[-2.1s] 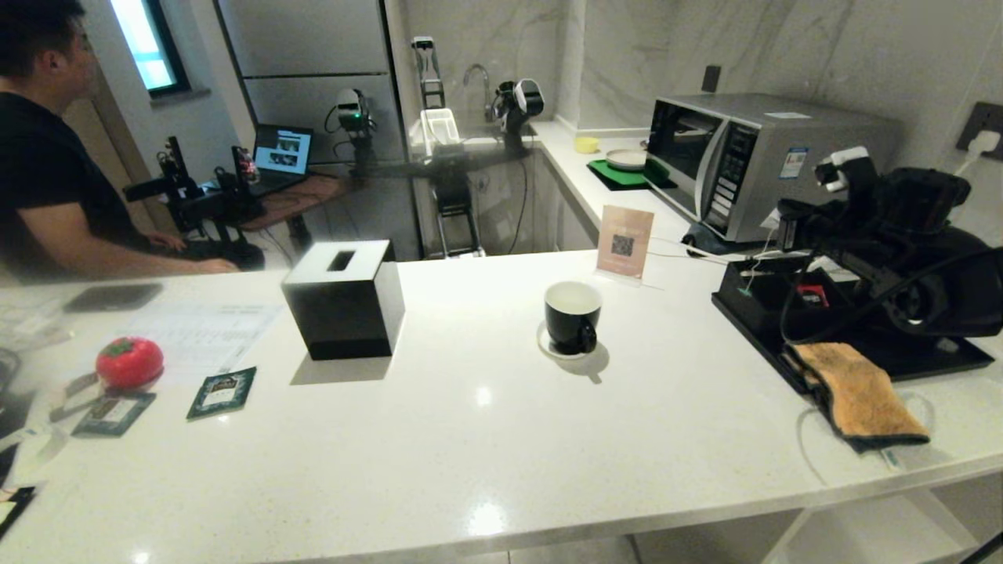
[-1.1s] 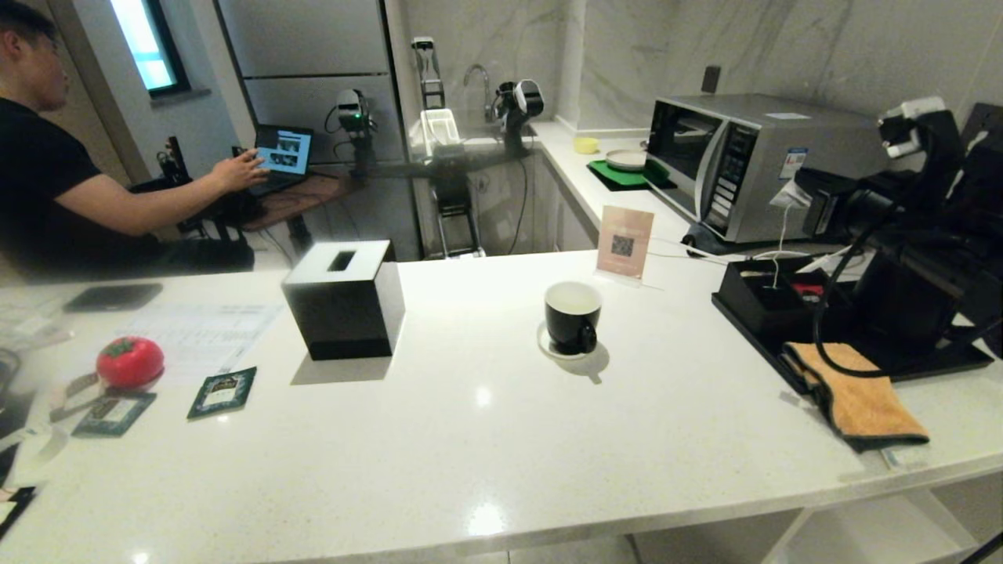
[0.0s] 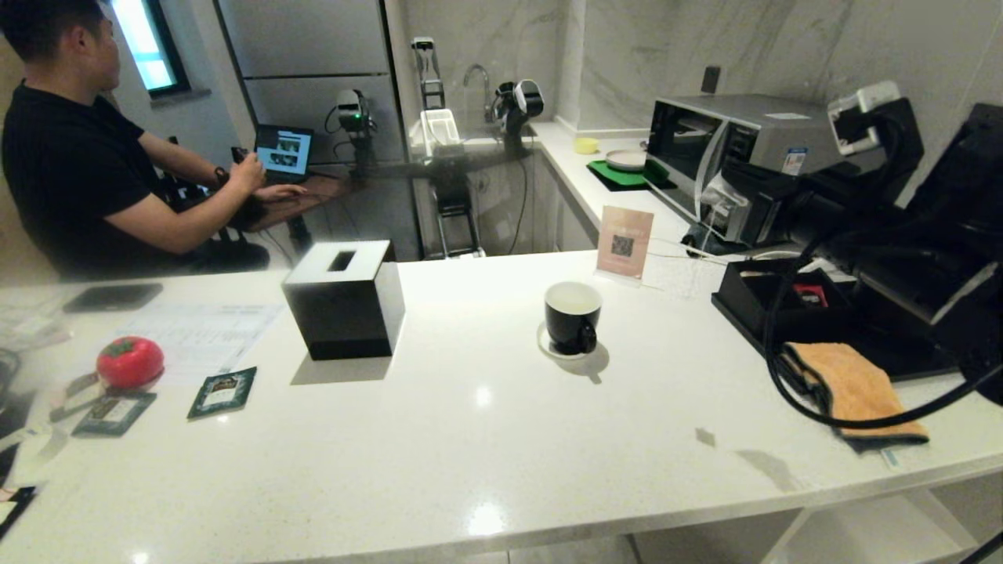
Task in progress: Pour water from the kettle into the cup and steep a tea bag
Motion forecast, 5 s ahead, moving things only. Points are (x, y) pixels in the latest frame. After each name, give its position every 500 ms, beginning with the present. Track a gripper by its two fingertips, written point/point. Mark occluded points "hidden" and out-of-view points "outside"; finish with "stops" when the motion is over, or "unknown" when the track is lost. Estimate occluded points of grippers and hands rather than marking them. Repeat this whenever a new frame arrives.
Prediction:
pyramid tea bag: (721, 197) (715, 192) (702, 189) (689, 187) (675, 185) (653, 181) (630, 177) (622, 158) (616, 147) (614, 132) (602, 143)
robot's left gripper: outside outside outside outside outside outside (65, 495)/(67, 496) (198, 388)/(200, 389) (348, 327)/(350, 328) (455, 309)/(457, 310) (512, 316)/(514, 317)
robot's right gripper: (730, 166)/(732, 166) (719, 160)/(721, 159) (700, 155)/(702, 154) (693, 153)/(695, 152) (680, 151)/(681, 151) (651, 159)/(652, 158) (633, 147)/(635, 146) (623, 121)/(624, 120) (617, 106)/(619, 106) (616, 96)/(618, 95) (610, 105)/(611, 105)

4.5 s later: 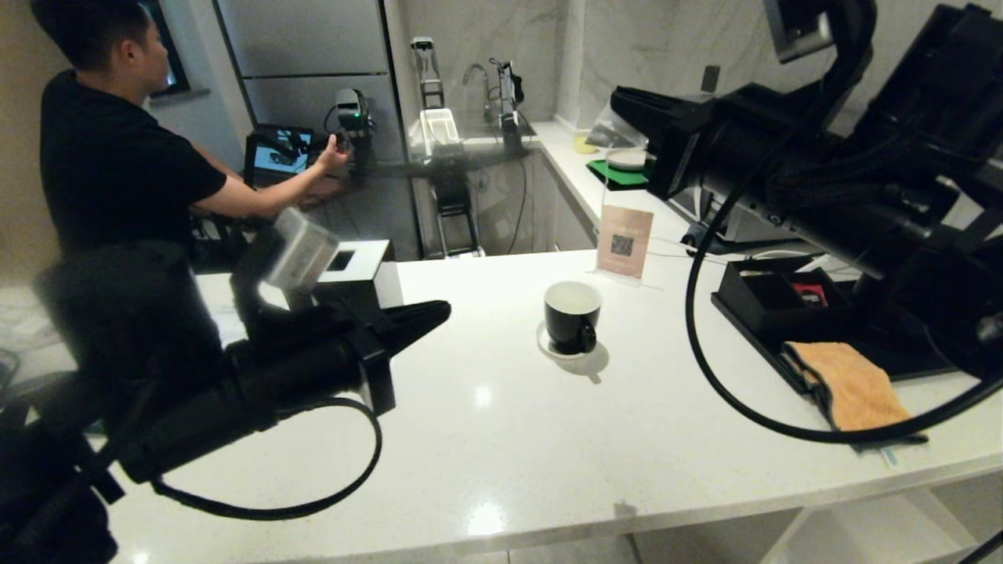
pyramid tea bag: (614, 132) (603, 143) (591, 154) (586, 155) (580, 158) (572, 162) (569, 164) stops
robot's left gripper: (449, 309)/(451, 310) (509, 316)/(511, 317) (534, 321)/(536, 322) (527, 303)/(565, 333) (532, 273)/(589, 317) (536, 264)/(599, 315) (537, 265)/(602, 319) (538, 265)/(604, 321) (541, 266)/(608, 324) (553, 275)/(597, 313) (571, 292)/(572, 293)
robot's right gripper: (617, 96)/(618, 95) (611, 104)/(613, 104) (591, 118)/(593, 117) (585, 119)/(587, 119) (579, 122)/(581, 121) (568, 125)/(569, 124) (568, 125)/(570, 124) (568, 126)/(569, 125) stops

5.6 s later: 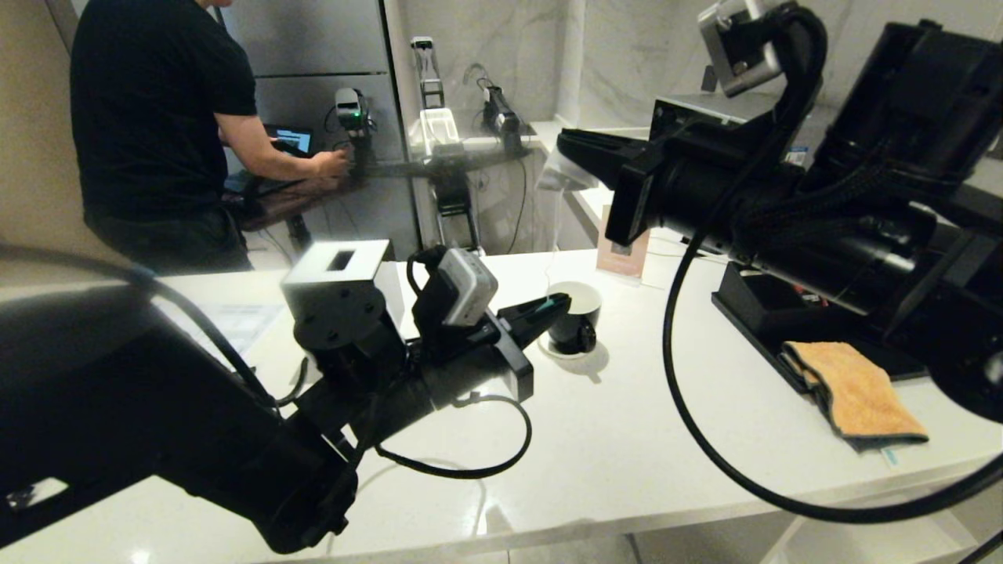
pyramid tea bag: (564, 172) (570, 197) (576, 224) (580, 269) (582, 303) (584, 319) (588, 338) (585, 355) (565, 391) (517, 426) (527, 422)
robot's left gripper: (567, 298)/(569, 299) (558, 302)/(560, 304) (544, 310)/(546, 312) (543, 312)/(544, 314) (549, 319)/(551, 320) (565, 329)/(567, 331) (572, 335)/(574, 336) (571, 329)/(573, 331) (571, 329)/(573, 331) (569, 332)/(571, 334) (567, 336)/(568, 338)
robot's right gripper: (563, 136)/(564, 135) (566, 152)/(568, 152) (575, 191)/(577, 190) (577, 239)/(578, 238) (578, 273)/(579, 272) (578, 289)/(580, 288) (579, 306)/(581, 305) (580, 320)/(581, 319) (566, 332)/(594, 314) (565, 314)/(619, 287) (621, 279)/(696, 260)

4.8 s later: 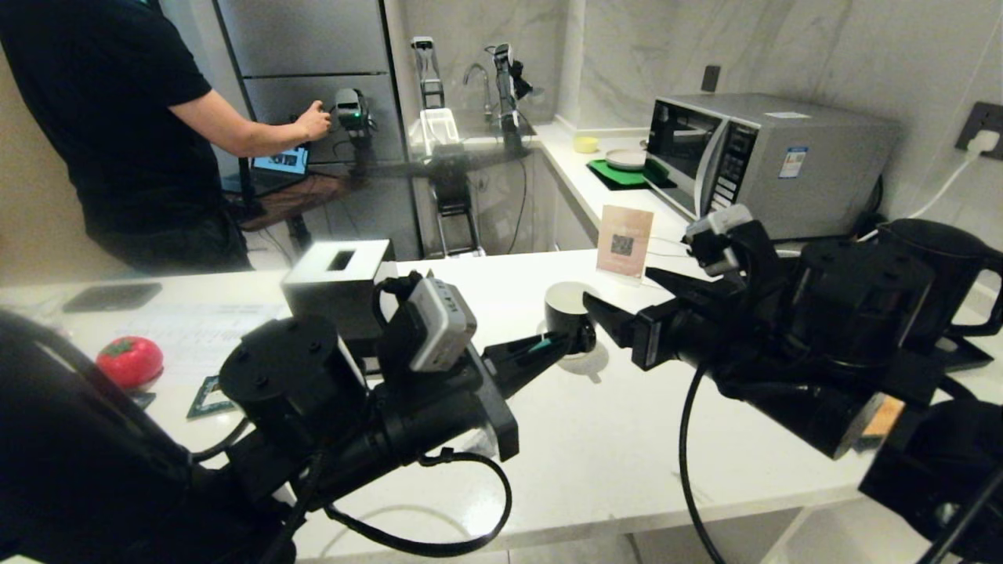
pyramid tea bag: (481, 439) (564, 411) (518, 434) (488, 447) (514, 442) (530, 442) (527, 453) (483, 454) (492, 454) (515, 451) (489, 451)
robot's left gripper: (568, 335)/(569, 337) (564, 341)/(566, 343) (560, 344)/(562, 346) (556, 352)/(558, 354) (554, 358)/(555, 360) (548, 372)/(549, 374) (539, 383)/(541, 385) (532, 376)/(534, 378) (527, 370)/(529, 371) (524, 368)/(526, 370) (520, 365)/(522, 367)
robot's right gripper: (588, 293)/(655, 271) (673, 249)/(758, 234) (716, 229)/(760, 223) (791, 209)/(793, 209) (948, 261)/(950, 260) outside outside outside outside outside outside

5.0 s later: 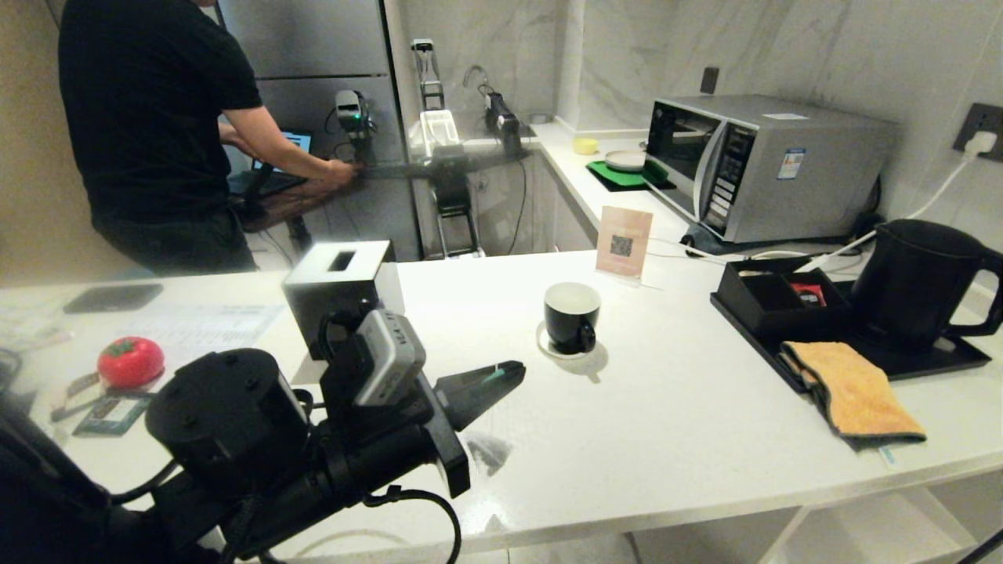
pyramid tea bag: (489, 451) (476, 459) (476, 457) (496, 455) (473, 439) (478, 423) (516, 405) (541, 382) (538, 340) (560, 320) (561, 304)
robot's left gripper: (520, 365)/(522, 367) (514, 371)/(516, 373) (513, 372)/(514, 373) (512, 363)/(513, 365) (514, 344)/(516, 345) (515, 327)/(516, 328) (534, 306)/(536, 308) (561, 274)/(563, 275) (575, 238)/(576, 239) (581, 225)/(583, 226) (589, 215)/(591, 215)

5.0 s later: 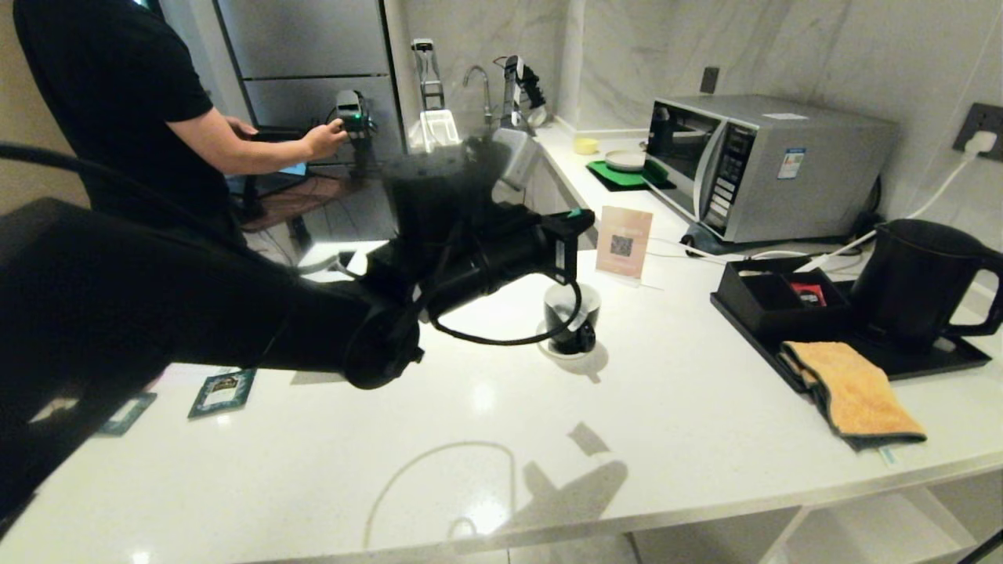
pyramid tea bag: (561, 304) (563, 293) (572, 297) (570, 305) (572, 310) (572, 304) (575, 281) (575, 275) (573, 285) (570, 297) (569, 305)
robot's left gripper: (589, 215)/(591, 215) (595, 208)/(597, 208) (597, 218)/(599, 218) (593, 234)/(595, 234) (593, 240)/(595, 240) (594, 233)/(596, 234) (597, 203)/(599, 204) (599, 188)/(601, 188) (594, 205)/(595, 205) (593, 222)/(594, 222) (591, 232)/(593, 232)

